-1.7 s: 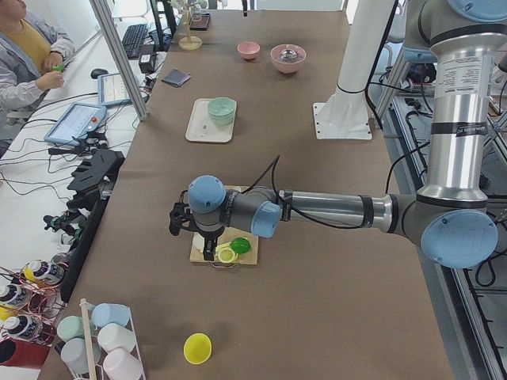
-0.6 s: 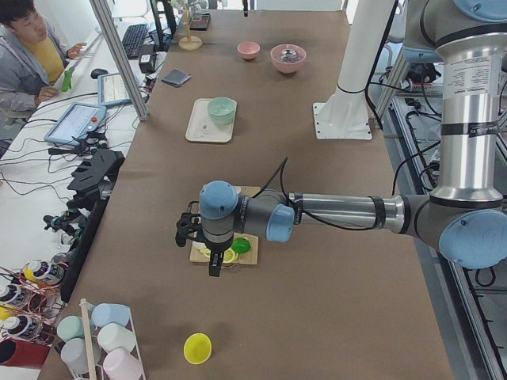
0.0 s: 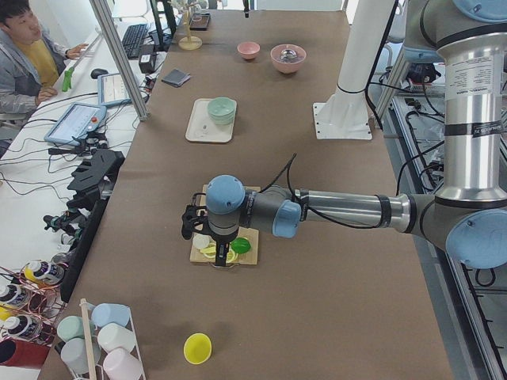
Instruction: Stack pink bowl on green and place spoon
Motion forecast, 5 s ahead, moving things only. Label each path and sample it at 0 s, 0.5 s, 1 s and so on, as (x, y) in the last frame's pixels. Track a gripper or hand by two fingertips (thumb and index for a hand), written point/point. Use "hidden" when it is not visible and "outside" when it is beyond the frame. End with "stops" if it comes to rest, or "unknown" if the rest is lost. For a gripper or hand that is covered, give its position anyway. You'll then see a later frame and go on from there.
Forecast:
small pink bowl: (249, 50) (249, 50) (249, 50) (249, 50) (249, 50) (246, 50) (241, 50) (230, 58) (223, 69) (224, 78) (224, 87)
hand on the left: (53, 88)/(58, 92) (54, 78)/(59, 80) (55, 69)/(61, 69) (64, 69)/(69, 70) (75, 73)/(79, 76) stops
robot's left gripper: (222, 260)/(225, 232) (221, 255)/(225, 228) (220, 250)/(225, 223) (223, 243)/(228, 218) (221, 239)/(226, 214) (221, 238)/(226, 214) (221, 236)/(225, 212) (214, 221)/(215, 200) (221, 207)/(218, 192) (225, 205)/(222, 194) (223, 201)/(221, 195)
robot's right gripper: (248, 16)/(246, 10) (248, 17)/(246, 12) (248, 24)/(246, 18) (246, 36)/(244, 30) (248, 43)/(247, 37) (249, 44)/(248, 42) (244, 44)/(244, 43) (230, 51)/(230, 51) (229, 67)/(229, 67) (230, 78)/(230, 78) (230, 83)/(230, 83)

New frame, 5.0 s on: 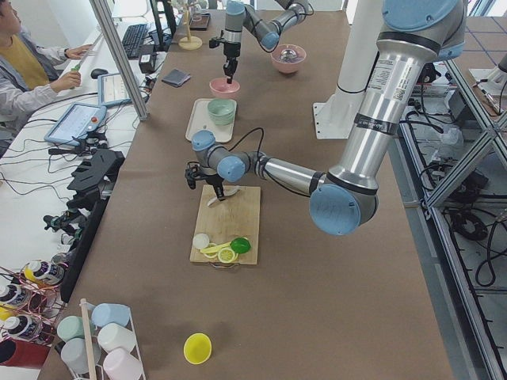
small pink bowl: (224, 88) (223, 91) (223, 95) (223, 101) (222, 102) (222, 102) hidden hidden hidden (222, 102) (222, 102)
white spoon: (225, 196) (222, 183) (218, 167) (213, 146) (210, 125) (208, 110) (210, 111) stops
robot's left gripper: (223, 201)/(221, 195) (222, 190)/(221, 189) (219, 172)/(218, 170) (213, 148)/(213, 147) (206, 125)/(206, 123) (211, 108)/(210, 107) (217, 101)/(215, 97) (223, 116)/(219, 102) (219, 167)/(221, 146) (212, 229)/(221, 207) (214, 269)/(224, 244)
robot's right gripper: (230, 83)/(230, 83) (230, 85)/(230, 85) (227, 89)/(228, 88) (229, 95)/(231, 93) (223, 76)/(229, 72) (224, 54)/(229, 50) (225, 50)/(229, 46) (223, 45)/(227, 41) (226, 30)/(227, 25) (232, 20)/(230, 14) (234, 14)/(232, 7)

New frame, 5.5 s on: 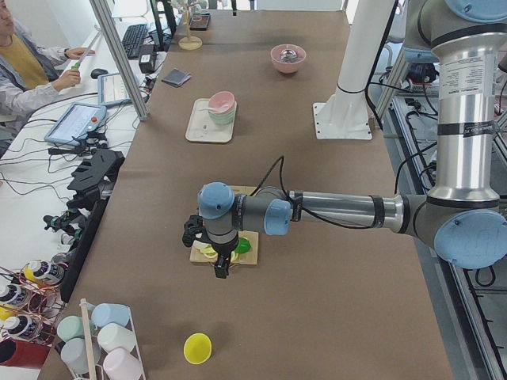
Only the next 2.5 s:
robot's left gripper: (225, 273)/(232, 246) (224, 269)/(231, 242) (228, 263)/(234, 235) (229, 264)/(234, 236) stops

